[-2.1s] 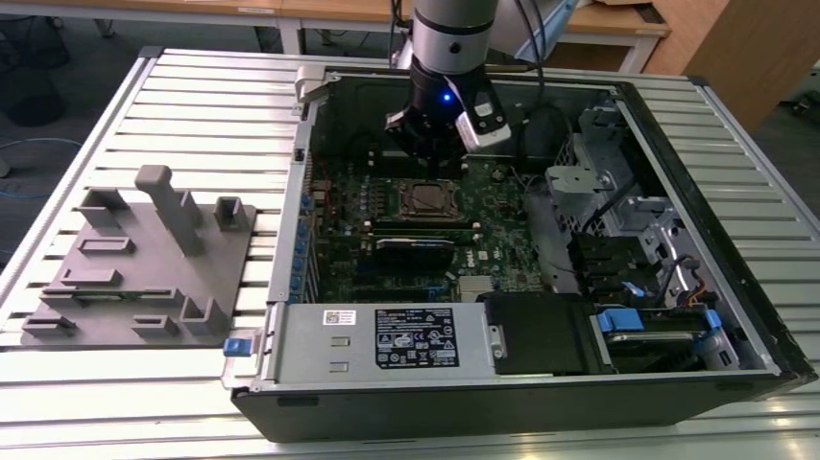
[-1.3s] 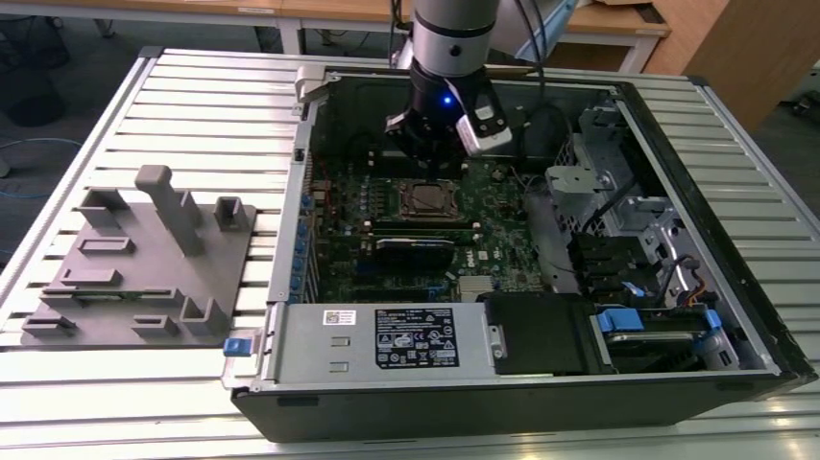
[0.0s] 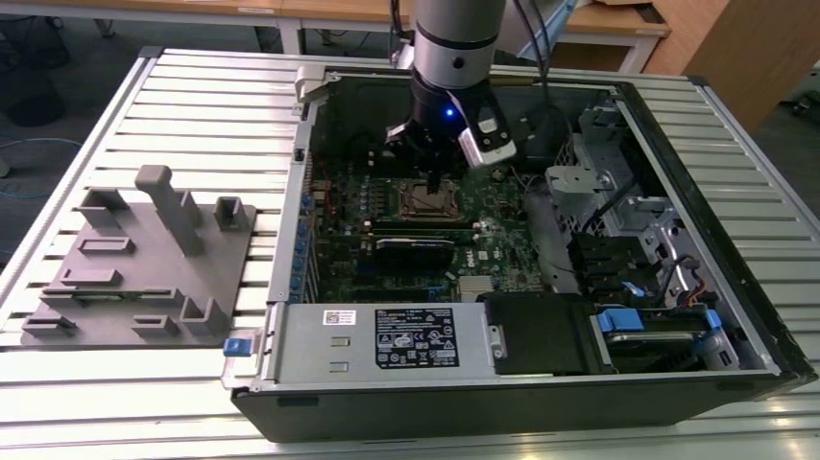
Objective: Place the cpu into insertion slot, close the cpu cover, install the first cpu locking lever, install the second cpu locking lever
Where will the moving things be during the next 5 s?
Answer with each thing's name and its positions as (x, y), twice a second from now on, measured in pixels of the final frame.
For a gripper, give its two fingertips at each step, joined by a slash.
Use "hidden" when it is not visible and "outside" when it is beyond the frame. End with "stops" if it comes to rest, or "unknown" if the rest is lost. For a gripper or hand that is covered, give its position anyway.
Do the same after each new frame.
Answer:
gripper: (433, 198)/(433, 198) (434, 203)/(434, 203) (434, 205)/(434, 205) (434, 207)/(434, 207) (430, 208)/(429, 208) (427, 210)/(426, 210) (424, 212)/(424, 212) stops

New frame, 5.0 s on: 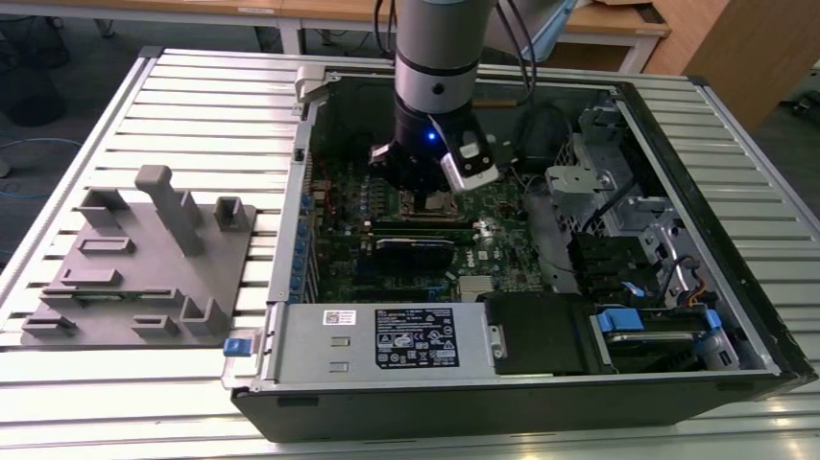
gripper: (421, 215)/(420, 215) (420, 216)/(419, 216) (415, 218)/(414, 218) (413, 222)/(413, 222) (411, 223)/(411, 223) (409, 224)/(409, 224) stops

